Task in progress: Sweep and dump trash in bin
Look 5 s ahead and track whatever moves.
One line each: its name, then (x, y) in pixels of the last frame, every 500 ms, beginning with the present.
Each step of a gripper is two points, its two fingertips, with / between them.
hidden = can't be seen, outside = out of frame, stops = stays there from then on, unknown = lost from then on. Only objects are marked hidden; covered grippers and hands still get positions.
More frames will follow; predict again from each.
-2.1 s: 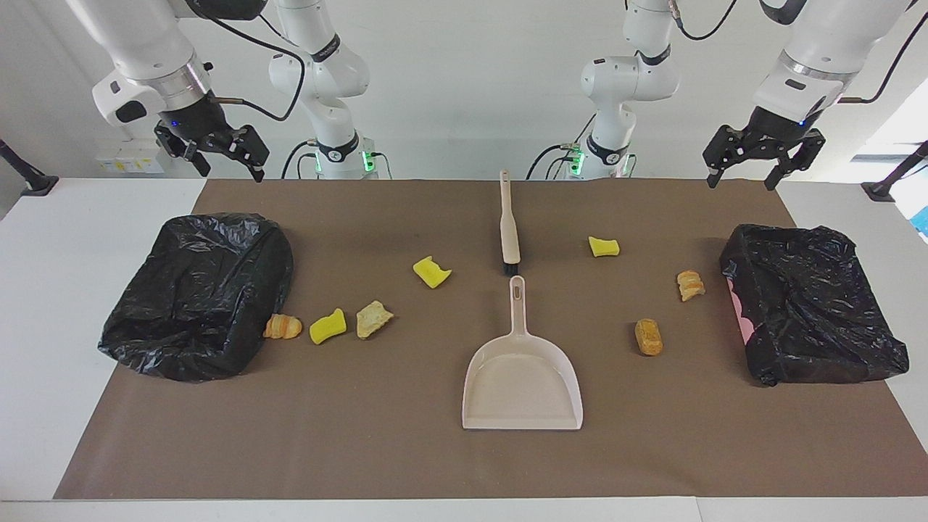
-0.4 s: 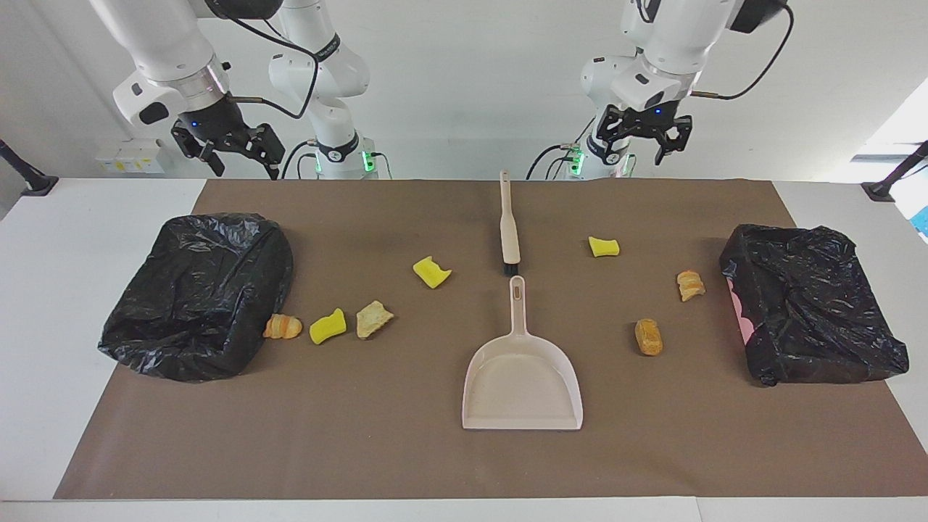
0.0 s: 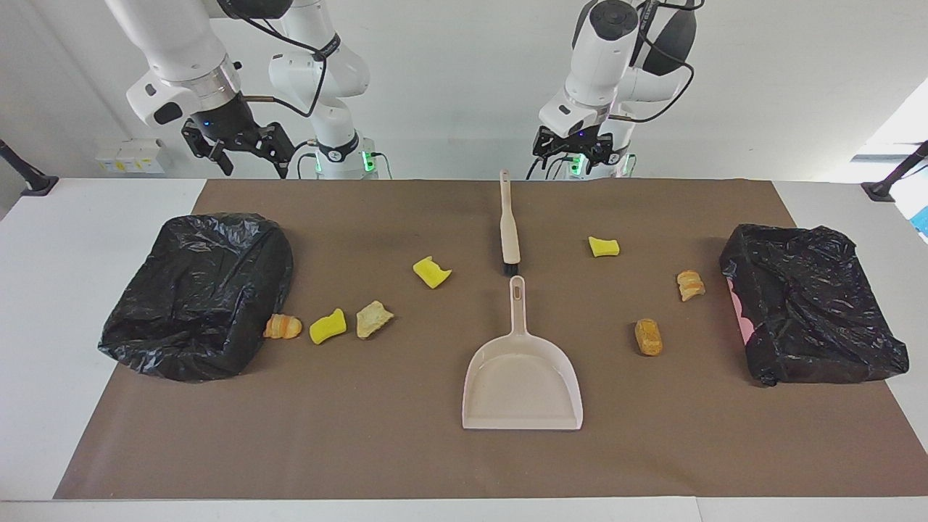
beige dustpan: (522, 373) (522, 373) (522, 373) (522, 373) (522, 373) (522, 373) (522, 373) (522, 373) (520, 373) (509, 373) (498, 374)
beige hand brush with black bristles: (509, 228) (509, 228) (509, 228) (509, 228) (514, 229) (531, 233) (625, 250) (686, 252) (691, 252) (696, 249) (700, 248)
robot's left gripper: (545, 168)/(586, 172) (503, 183)/(539, 183) (490, 195)/(522, 195) (493, 199)/(521, 199) (502, 200)/(513, 201) (517, 203)/(527, 202) (598, 217)/(608, 214) (657, 224)/(666, 220) (666, 223)/(676, 219) (670, 220)/(680, 216) (676, 218)/(685, 213)
robot's right gripper: (232, 172)/(282, 175) (238, 182)/(289, 184) (274, 229)/(325, 226) (359, 258)/(406, 257) (409, 279)/(455, 279) (454, 296)/(499, 297) (477, 300)/(519, 304) (490, 307)/(525, 310) (496, 308)/(523, 310) (503, 309)/(517, 310) (490, 310)/(505, 310)

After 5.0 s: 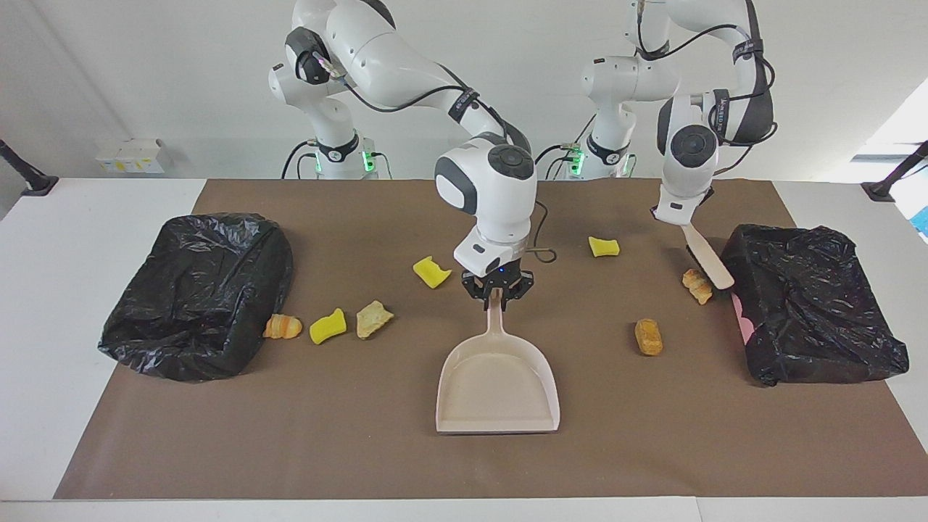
beige dustpan: (497, 374) (492, 365) (479, 341) (471, 305) (482, 296) stops
beige hand brush with black bristles: (700, 248) (676, 260) (642, 273) (633, 277) (656, 294) (661, 319) (629, 309) (574, 289) (514, 266) (529, 258) (570, 245)
golden croissant piece: (697, 286) (678, 296) (638, 308) (614, 310) (615, 310) (615, 310) (600, 304) (551, 288) (486, 271) stops
brown bread roll: (648, 336) (648, 337) (645, 339) (639, 342) (639, 342) (634, 342) (600, 334) (546, 314) (489, 296) stops
robot's left gripper: (675, 218)/(685, 213) (650, 231)/(659, 227) (623, 242)/(633, 239) (616, 237)/(627, 236) (650, 254)/(661, 254) (653, 285)/(664, 286) (630, 273)/(641, 275) (571, 252)/(581, 254) (514, 232)/(523, 233) (517, 225)/(527, 226) (564, 201)/(574, 200)
robot's right gripper: (487, 309)/(502, 309) (454, 298)/(469, 294) (425, 289)/(436, 280) (414, 284)/(418, 271) (429, 290)/(429, 277) stops

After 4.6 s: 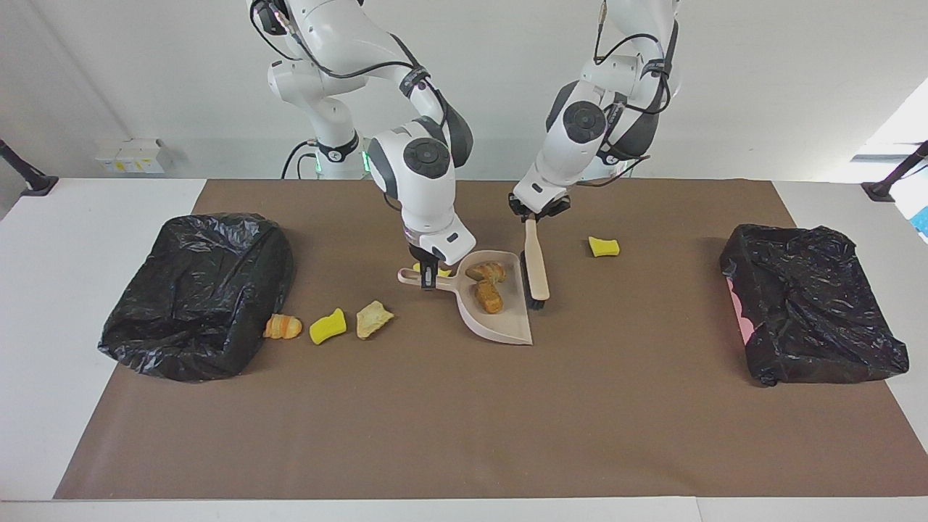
beige dustpan: (484, 296) (484, 296) (484, 296) (484, 296) (484, 296) (495, 293) (504, 293) (505, 293) (497, 303) (452, 299) (402, 295)
beige hand brush with black bristles: (534, 257) (579, 243) (619, 230) (632, 222) (633, 223) (603, 246) (562, 265) (544, 275) (570, 278) (543, 248) (517, 219)
yellow sponge piece: (603, 246) (603, 246) (603, 246) (603, 246) (603, 246) (581, 252) (539, 268) (518, 274) (520, 287) (479, 282) (434, 276)
golden croissant piece: (486, 271) (486, 271) (486, 271) (486, 271) (486, 271) (499, 270) (508, 271) (496, 283) (487, 291) (442, 285) (392, 277)
brown bread roll: (490, 296) (490, 296) (490, 296) (490, 296) (490, 296) (500, 293) (508, 294) (510, 305) (500, 315) (452, 312) (399, 308)
robot's left gripper: (524, 221)/(534, 221) (572, 200)/(582, 198) (599, 197)/(608, 194) (609, 187)/(617, 184) (605, 195)/(613, 191) (577, 219)/(585, 216) (538, 238)/(546, 236) (518, 243)/(527, 241) (548, 245)/(558, 243) (550, 223)/(560, 222) (504, 188)/(513, 187)
robot's right gripper: (429, 289)/(429, 277) (429, 289)/(429, 277) (429, 289)/(429, 277) (429, 289)/(429, 277) (428, 288)/(429, 276) (441, 284)/(442, 273) (448, 284)/(449, 273) (449, 285)/(451, 273) (439, 289)/(441, 278) (403, 283)/(409, 271) (330, 266)/(338, 253)

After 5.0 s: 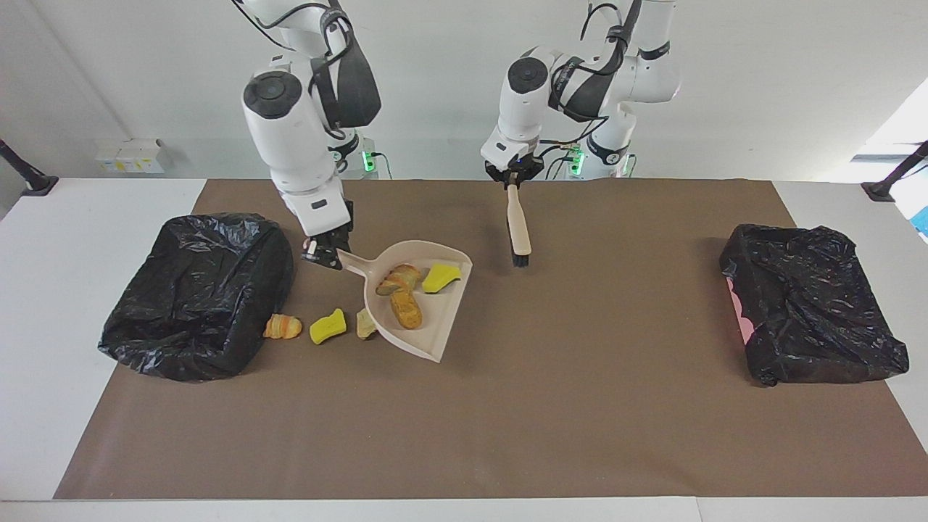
beige dustpan: (409, 296) (298, 281) (192, 266) (144, 249) (133, 236) (167, 241) (252, 278) (348, 325) (415, 351) (470, 354) (491, 355)
yellow sponge piece: (441, 277) (333, 265) (230, 253) (201, 245) (213, 254) (213, 252) hidden (213, 252) stops
golden croissant piece: (399, 278) (292, 264) (191, 250) (165, 243) (188, 265) (188, 280) hidden (188, 276) stops
brown bread roll: (406, 309) (293, 294) (187, 279) (165, 272) (205, 291) (207, 290) hidden (207, 290) stops
robot's left gripper: (506, 189)/(516, 188) (497, 186)/(505, 185) (495, 187)/(506, 186) (481, 185)/(515, 185) (526, 208)/(566, 211) (618, 210)/(667, 216) (686, 176)/(742, 183) (698, 179)/(755, 187) (704, 177)/(761, 185) (712, 175)/(768, 183) (715, 174)/(771, 181)
robot's right gripper: (337, 267)/(345, 255) (212, 253)/(222, 240) (105, 227)/(117, 215) (57, 207)/(68, 194) (44, 192)/(54, 178) (85, 192)/(98, 181) (189, 220)/(204, 210) (310, 258)/(325, 252) (400, 285)/(416, 282) (469, 289)/(483, 288) (484, 299)/(507, 299)

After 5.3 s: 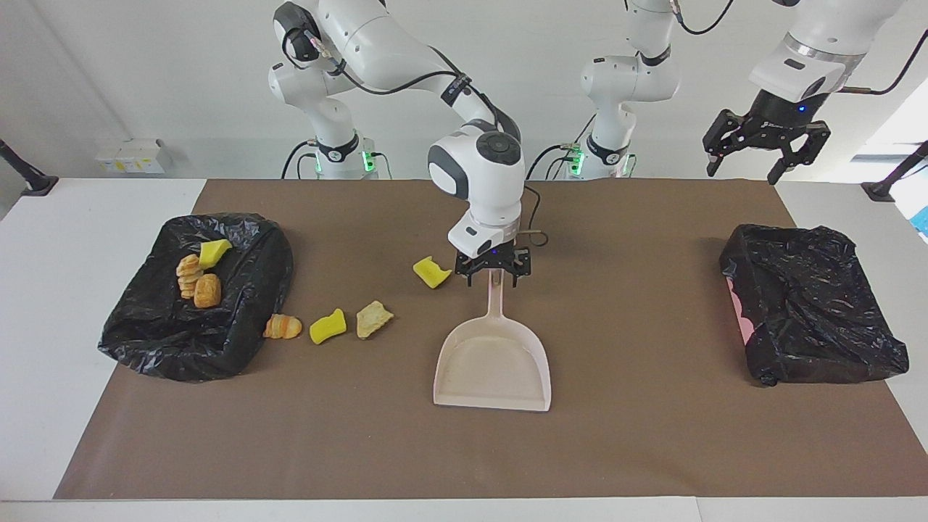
beige dustpan: (493, 355) (493, 355) (493, 355) (493, 355) (493, 355) (493, 356) (496, 357) (521, 339) (545, 322) (559, 297) (545, 287)
beige hand brush with black bristles: hidden (503, 213) (503, 213) (503, 213) hidden hidden (440, 221) (369, 250) (298, 280) (287, 301) (333, 299)
orange striped bread piece: (283, 326) (283, 326) (283, 326) (283, 326) (283, 326) (283, 326) (283, 326) (283, 326) (283, 326) (283, 326) (330, 327)
yellow sponge piece: (328, 326) (328, 326) (328, 326) (328, 326) (328, 326) (328, 326) (328, 326) (328, 326) (328, 326) (328, 326) (361, 319)
pale pastry piece: (373, 319) (373, 319) (373, 319) (373, 319) (373, 319) (373, 319) (373, 319) (373, 319) (373, 319) (373, 319) (395, 311)
robot's left gripper: (714, 173)/(771, 180) (679, 194)/(734, 204) (578, 232)/(626, 243) (504, 270)/(547, 275) (490, 293)/(531, 295) (483, 298)/(511, 300) (493, 302)/(506, 303) (528, 287)/(541, 290) (573, 272)/(584, 280) (613, 261)/(619, 272) (599, 258)/(603, 268)
robot's right gripper: (471, 282)/(512, 283) (485, 236)/(523, 234) (486, 194)/(520, 191) (483, 187)/(509, 186) (488, 188)/(505, 188) (492, 191)/(501, 191) (446, 185)/(456, 187) (386, 214)/(397, 217) (300, 242)/(312, 244) (290, 265)/(301, 267) (343, 262)/(354, 263)

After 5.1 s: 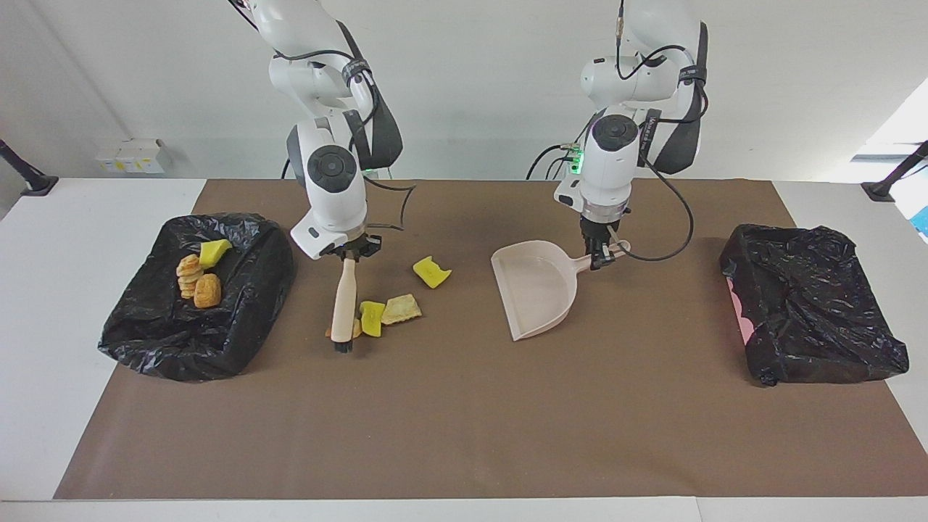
beige dustpan: (541, 286) (520, 283) (519, 283) (521, 283) (521, 281) (519, 278) (518, 274) (514, 270) stops
beige hand brush with black bristles: (345, 297) (306, 310) (325, 317) (390, 302) (462, 281) (457, 276) (422, 265) (400, 254) (417, 255) (455, 259) (460, 262)
orange striped bread piece: (344, 328) (344, 326) (348, 325) (409, 308) (483, 283) (498, 277) (499, 275) (495, 271) (498, 270) (506, 271) (509, 271)
yellow sponge piece: (371, 318) (371, 318) (375, 316) (431, 296) (476, 263) (489, 258) (489, 255) (487, 251) (487, 248) stops
pale pastry piece: (402, 309) (402, 309) (406, 308) (458, 290) (499, 254) (513, 250) stops
yellow sponge piece: (431, 271) (431, 271) (431, 271) (432, 270) (434, 264) (434, 264) (434, 264) (434, 264) (449, 261) (474, 257) (480, 255)
robot's left gripper: (592, 259)/(597, 269) (567, 259)/(571, 269) (567, 257)/(573, 268) (567, 254)/(575, 268) (566, 256)/(571, 266) stops
robot's right gripper: (345, 259)/(356, 260) (308, 266)/(320, 267) (321, 280)/(332, 279) (379, 268)/(389, 266) (449, 251)/(458, 249) (455, 247)/(465, 245) (412, 226)/(423, 225) (388, 217)/(398, 217) (422, 223)/(431, 223) (470, 229)/(480, 229) (445, 227)/(455, 228)

